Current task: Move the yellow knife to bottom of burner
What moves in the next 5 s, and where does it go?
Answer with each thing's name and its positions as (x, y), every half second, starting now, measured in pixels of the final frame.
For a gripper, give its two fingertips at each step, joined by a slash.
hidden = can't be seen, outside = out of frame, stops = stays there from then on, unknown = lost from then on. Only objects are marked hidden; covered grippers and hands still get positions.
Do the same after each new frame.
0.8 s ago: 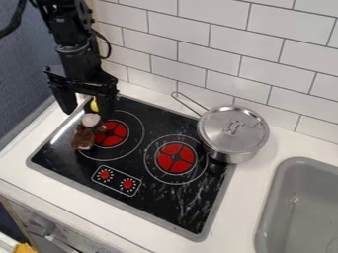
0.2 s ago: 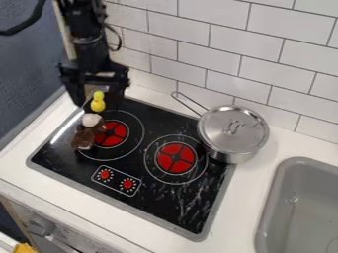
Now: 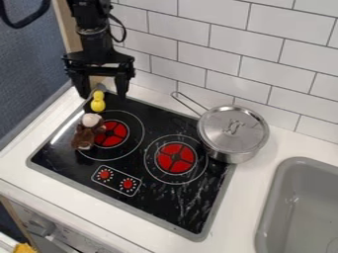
yellow-handled toy knife: (98, 99) (99, 99) (103, 98) (105, 97) (98, 101) (88, 93) (77, 114) (76, 148) (83, 167) (93, 177) (99, 180)
black robot gripper: (85, 98)/(122, 99) (91, 98)/(126, 99) (93, 103)/(122, 102) (94, 107)/(117, 106) (89, 113)/(109, 111) (78, 105)/(101, 103) (67, 128)/(92, 125) (63, 163)/(90, 160) (71, 181)/(97, 181) (81, 189)/(107, 191) (85, 191)/(115, 194)

